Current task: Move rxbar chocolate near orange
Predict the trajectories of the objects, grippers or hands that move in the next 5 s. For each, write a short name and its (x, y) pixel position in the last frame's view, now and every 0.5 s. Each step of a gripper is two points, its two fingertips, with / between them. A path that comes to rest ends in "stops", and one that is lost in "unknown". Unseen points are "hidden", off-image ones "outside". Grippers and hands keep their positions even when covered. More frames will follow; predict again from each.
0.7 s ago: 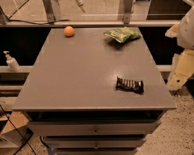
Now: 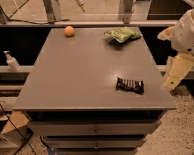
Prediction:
black chocolate rxbar: (130, 85) (130, 85) (130, 85) (130, 85) (130, 85) (130, 85) (130, 85) (130, 85) (130, 83) (129, 80) (126, 64)
robot gripper with yellow fingers: (159, 37)/(163, 89) (152, 42)/(156, 91) (145, 47)/(148, 94) (138, 52)/(141, 96) (134, 58)/(134, 98) (129, 63)/(127, 99) (126, 69)/(123, 98) (124, 71)/(122, 91) (121, 74)/(121, 85) (120, 71)/(120, 82) (118, 55)/(117, 66)

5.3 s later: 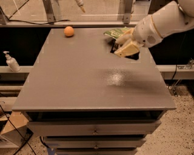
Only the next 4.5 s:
black chocolate rxbar: (125, 51) (123, 57) (114, 54) (101, 46) (94, 42) (91, 38) (87, 35) (86, 33) (83, 33) (82, 38)
robot gripper with yellow fingers: (116, 41)/(115, 53) (115, 46)/(114, 58) (107, 43)/(105, 55) (95, 36)/(93, 48) (89, 31)/(87, 43) (86, 28)/(83, 39) (83, 25)/(80, 35) (82, 24)/(79, 34) (79, 25)/(76, 34) (80, 24)/(76, 36)

